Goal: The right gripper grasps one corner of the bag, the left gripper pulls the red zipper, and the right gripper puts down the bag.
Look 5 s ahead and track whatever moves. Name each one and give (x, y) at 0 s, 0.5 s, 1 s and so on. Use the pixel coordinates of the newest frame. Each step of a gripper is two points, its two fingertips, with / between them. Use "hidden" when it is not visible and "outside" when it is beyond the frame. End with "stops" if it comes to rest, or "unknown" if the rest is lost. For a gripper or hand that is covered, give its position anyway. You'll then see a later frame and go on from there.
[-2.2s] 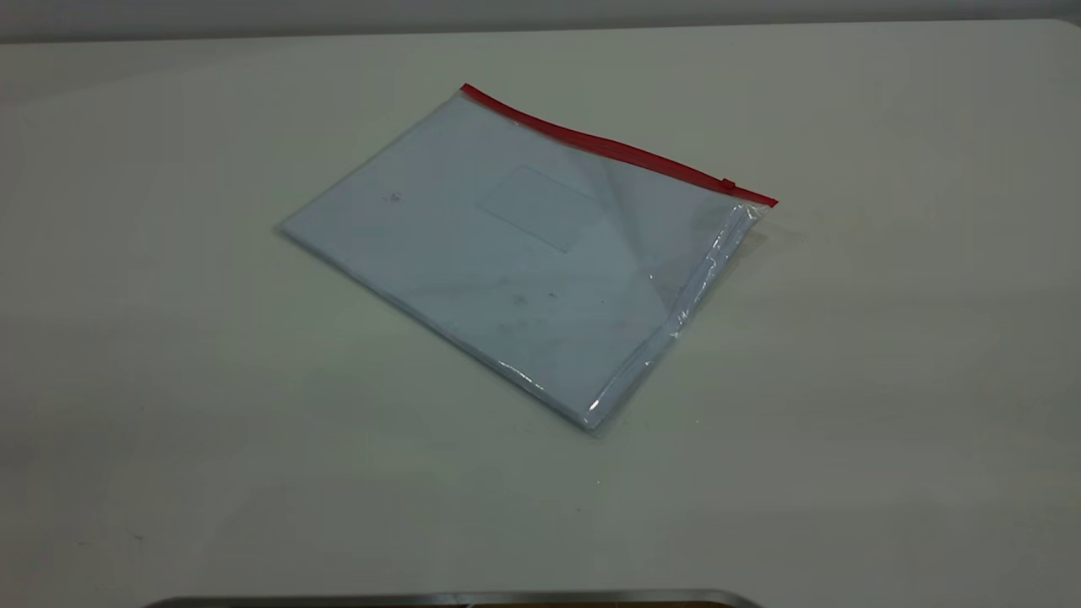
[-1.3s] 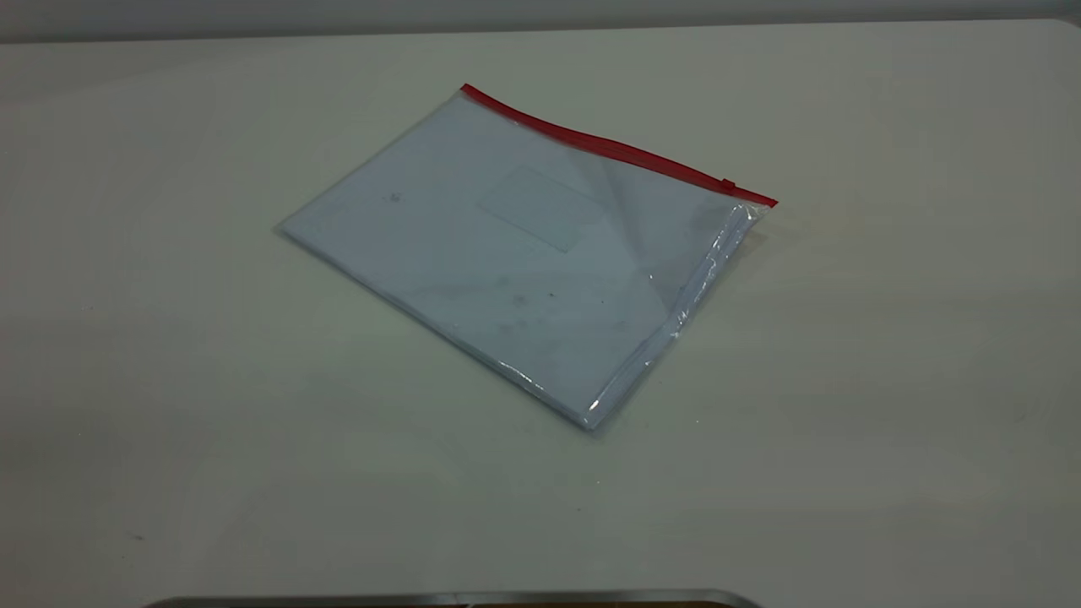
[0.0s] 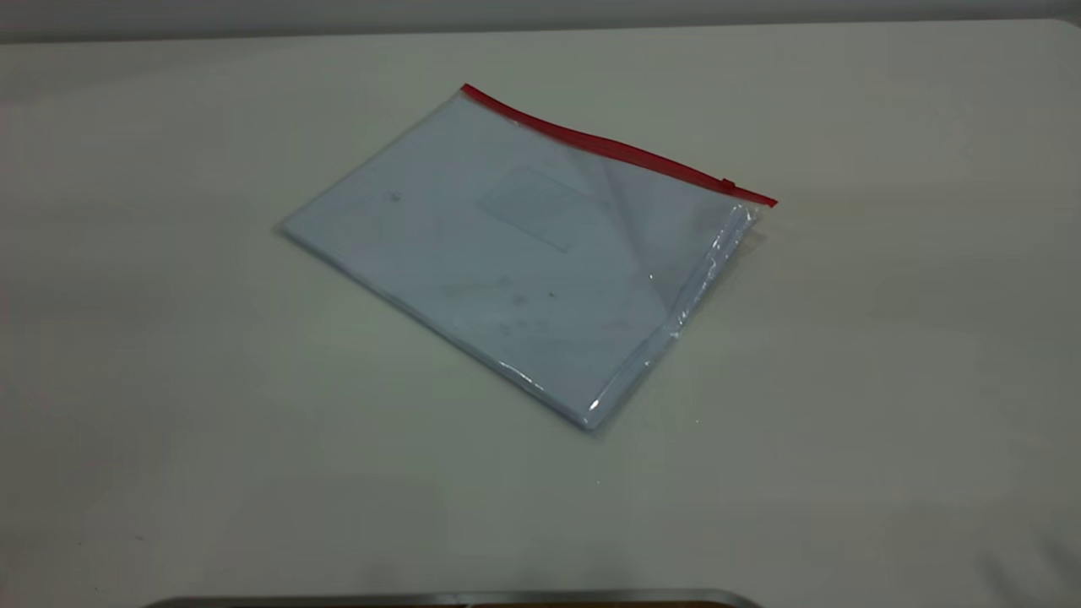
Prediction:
clear plastic bag with red zipper: (532, 247) (532, 247) (532, 247) (532, 247) (532, 247) (521, 254) (492, 275) (462, 296) (448, 298) stops
robot's left gripper: outside outside outside outside outside outside outside outside (487, 43)/(504, 54) (560, 94)/(569, 109) (568, 116)/(576, 130)
robot's right gripper: outside (981, 33)/(1042, 46) (799, 160)/(835, 184) (756, 195)/(785, 217) (721, 204)/(750, 224) (715, 210)/(717, 212) (719, 268)/(721, 268) (627, 163)/(629, 162) (588, 166)/(590, 165) stops

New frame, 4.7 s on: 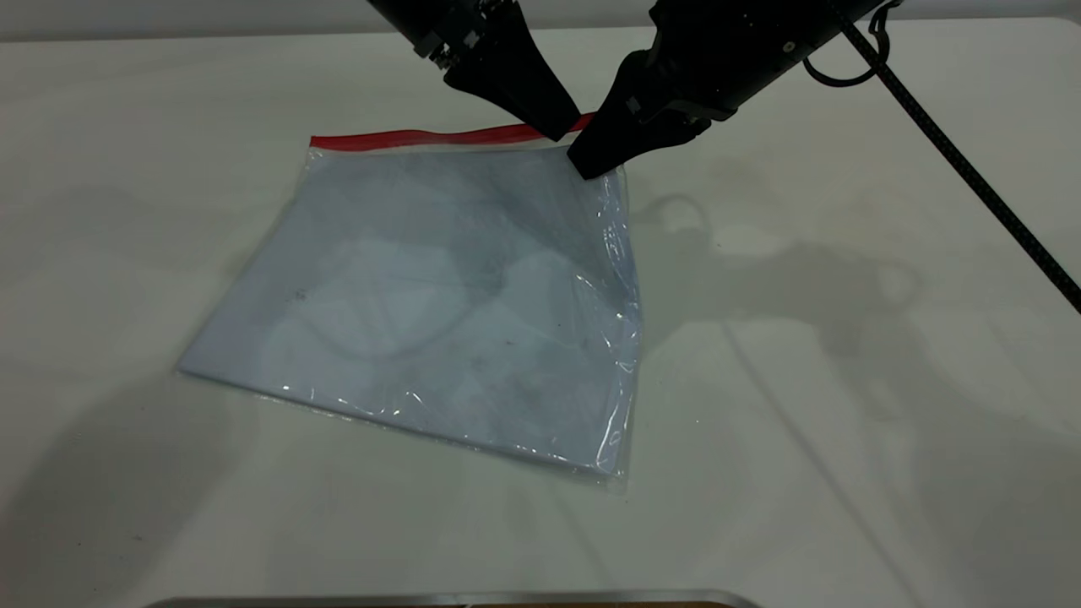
clear plastic bag with red zipper: (444, 292) (444, 292) (444, 292) (460, 284) (481, 272) (480, 270) (481, 273) (481, 274) (483, 269) (493, 246) (490, 231)
robot's left gripper: (567, 112)/(577, 128) (570, 116)/(574, 124) (573, 115)/(576, 121) (562, 100)/(565, 105) (556, 81)/(558, 86) (570, 29)/(576, 38) (607, 68)/(613, 79) (595, 86)/(597, 93) (589, 84)/(589, 86) (536, 67)/(536, 70) (444, 80)/(444, 82)
robot's right gripper: (583, 161)/(585, 159) (583, 160)/(585, 159) (582, 161)/(584, 160) (597, 116)/(599, 114) (603, 107)/(605, 106) (601, 107)/(603, 106) (602, 111)/(603, 110) (603, 110)/(604, 109) (605, 105)/(607, 104) (598, 61)/(600, 60) (591, 41)/(593, 40)

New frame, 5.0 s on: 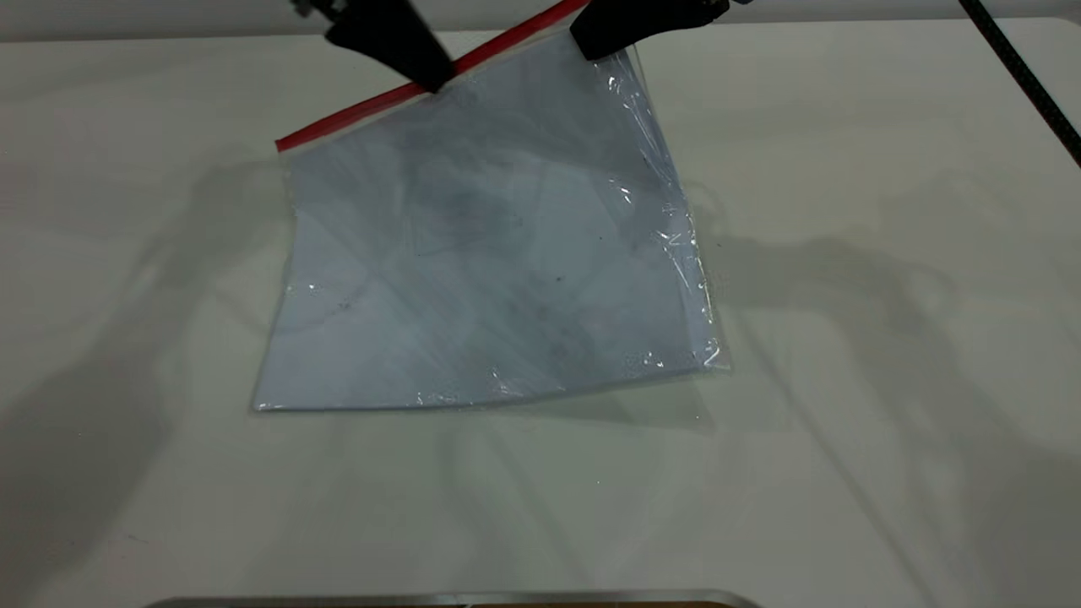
clear plastic bag with red zipper: (490, 231) (484, 221) (508, 223) (533, 225) (536, 255) (537, 270) stops
robot's left gripper: (444, 80)/(444, 82) (332, 102)/(334, 105) (222, 140)/(225, 143) (261, 73)/(270, 74) outside outside outside outside outside outside outside
robot's right gripper: (591, 41)/(593, 40) (596, 28)/(597, 27) (595, 26)/(597, 25) (633, 38)/(638, 35) (685, 133)/(722, 128) (735, 92)/(767, 116) outside outside outside outside outside

